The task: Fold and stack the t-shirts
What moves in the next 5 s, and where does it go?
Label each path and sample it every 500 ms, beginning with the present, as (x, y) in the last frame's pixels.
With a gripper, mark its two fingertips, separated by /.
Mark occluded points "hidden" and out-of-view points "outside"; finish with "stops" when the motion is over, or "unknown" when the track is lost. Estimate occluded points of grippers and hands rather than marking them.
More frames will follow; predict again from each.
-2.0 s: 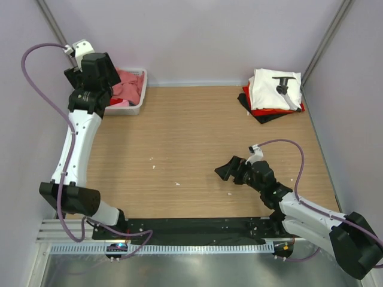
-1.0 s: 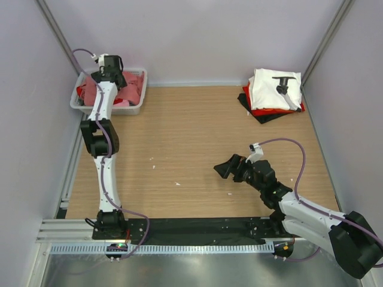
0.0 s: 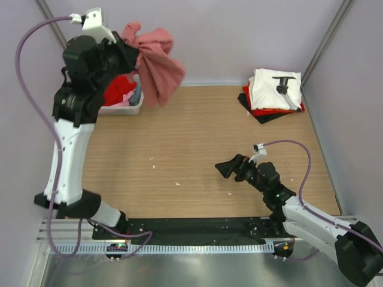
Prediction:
salmon pink t-shirt: (156, 63) (178, 175) (178, 176) (178, 176) (178, 176) (197, 156) (226, 151) (234, 151) (234, 151) (230, 147) (207, 136)
robot's left gripper: (135, 50)/(136, 49) (120, 155)/(143, 150) (136, 160)/(155, 156) (160, 146)/(178, 147) (167, 146)/(167, 146) (150, 94)/(152, 93) (175, 134)/(195, 137) (196, 142)/(212, 145) (208, 144)/(213, 145) (205, 131)/(205, 131) (137, 123)/(144, 124)
robot's right gripper: (216, 164)/(229, 165) (229, 157)/(242, 159) (225, 168)/(243, 173) (225, 171)/(243, 176) (230, 174)/(231, 174) (241, 113)/(241, 113) (249, 131)/(250, 131) (249, 136)/(249, 136) (248, 136)/(248, 136) (254, 127)/(254, 127) (281, 143)/(281, 143)

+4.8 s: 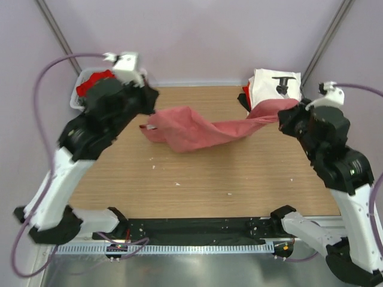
salmon pink t-shirt: (206, 128) (207, 155) (208, 162) stops
robot's left gripper: (162, 92)/(162, 92) (116, 161)/(140, 161) (163, 146)/(183, 148) (171, 124)/(190, 125) (158, 106)/(175, 105) (169, 111)/(170, 111) (160, 119)/(160, 119) (154, 131)/(155, 131) stops
robot's right gripper: (281, 112)/(281, 112) (258, 165)/(277, 177) (250, 159)/(269, 170) (247, 158)/(266, 167) (243, 157)/(262, 165) (241, 157)/(260, 165) (239, 142)/(257, 149) (238, 126)/(246, 128) (237, 128)/(245, 130) (240, 133)/(244, 133) (244, 132)/(244, 132)

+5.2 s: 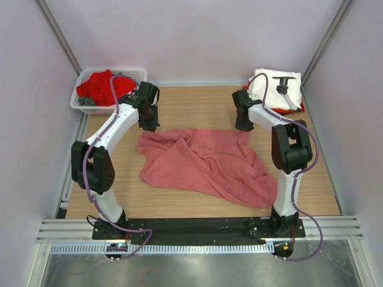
salmon pink t-shirt: (208, 165) (208, 165) (208, 165) (209, 164) (211, 164) (211, 164) (213, 160) (191, 129) (178, 182) (207, 169) (211, 177)
robot's left gripper: (154, 130)/(154, 130) (154, 131)/(154, 130) (154, 130)/(154, 130) (152, 130)/(153, 130) (144, 129)/(144, 129) (140, 132)/(141, 132) (141, 128)/(141, 128) (108, 108)/(109, 108) (39, 162)/(40, 163) (133, 51)/(136, 52) (144, 106)/(163, 106)
robot's right gripper: (242, 130)/(246, 130) (240, 125)/(247, 126) (242, 131)/(249, 132) (246, 130)/(248, 131) (250, 132)/(254, 134) (253, 135)/(254, 135) (252, 128)/(252, 128) (279, 98)/(280, 98) (357, 153)/(358, 153) (278, 76)/(278, 76) (252, 118)/(270, 121)

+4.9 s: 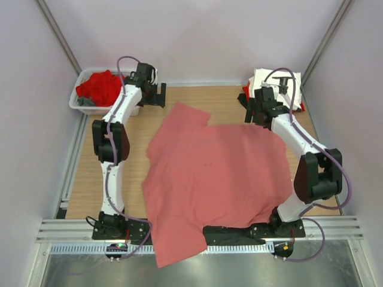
salmon pink t-shirt: (211, 178) (211, 176) (208, 173) (195, 161) (194, 159) (195, 158) (195, 158) (195, 158) (195, 157) (195, 155) (195, 154)
robot's left gripper: (145, 105)/(163, 106) (149, 122)/(170, 122) (165, 136)/(183, 135) (143, 123)/(160, 123) (132, 126)/(151, 126) (151, 176)/(173, 181) (142, 222)/(163, 224) (153, 231)/(168, 232) (156, 220)/(157, 220) (156, 205)/(156, 205) (158, 200)/(158, 200)
robot's right gripper: (251, 119)/(270, 122) (239, 127)/(257, 131) (231, 138)/(248, 141) (210, 123)/(226, 124) (204, 121)/(220, 122) (226, 120)/(246, 121) (249, 153)/(269, 161) (251, 155)/(270, 165) (255, 165)/(271, 180) (259, 182)/(271, 199) (262, 170)/(271, 181)

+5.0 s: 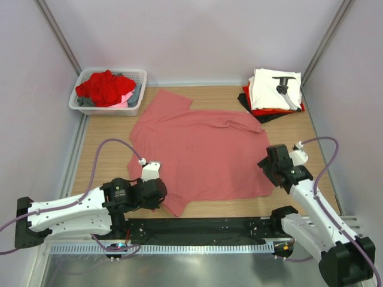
robot's left gripper: (157, 200)/(158, 200) (157, 199)/(157, 199) (158, 199)/(158, 200) (158, 199)/(158, 199) (157, 199)/(158, 199) (157, 199)/(158, 199) (157, 198)/(158, 198) (157, 199)/(158, 199) (157, 199)/(158, 199) (156, 202)/(156, 202) (152, 185)/(152, 185)
robot's right gripper: (262, 165)/(271, 177) (260, 151)/(273, 163) (258, 184)/(267, 193) (253, 160)/(255, 161) (253, 146)/(263, 149) (253, 163)/(258, 165) (251, 162)/(257, 164) (255, 162)/(258, 164) (261, 161)/(261, 161) (270, 170)/(270, 170) (271, 173)/(271, 173)

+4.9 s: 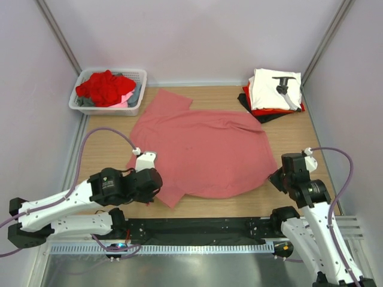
salmon pink t-shirt: (196, 151) (196, 145) (195, 141) (195, 140) (195, 140) (195, 140) (195, 140) (196, 140) (198, 142) (199, 144) (200, 144)
robot's left gripper: (152, 193)/(152, 193) (146, 162)/(146, 162) (147, 145)/(147, 145) (148, 138)/(148, 138) (133, 129)/(144, 129) (131, 164)/(149, 157) (132, 178)/(148, 168) (139, 171)/(139, 171) (134, 171)/(134, 171) (128, 185)/(141, 174) (130, 180)/(139, 173)
robot's right gripper: (271, 178)/(271, 178) (266, 162)/(266, 162) (267, 152)/(267, 152) (265, 151)/(265, 151) (267, 135)/(280, 145) (263, 151)/(278, 164) (261, 161)/(273, 174) (266, 164)/(266, 164) (271, 168)/(271, 168) (264, 168)/(273, 182) (263, 173)/(272, 186)

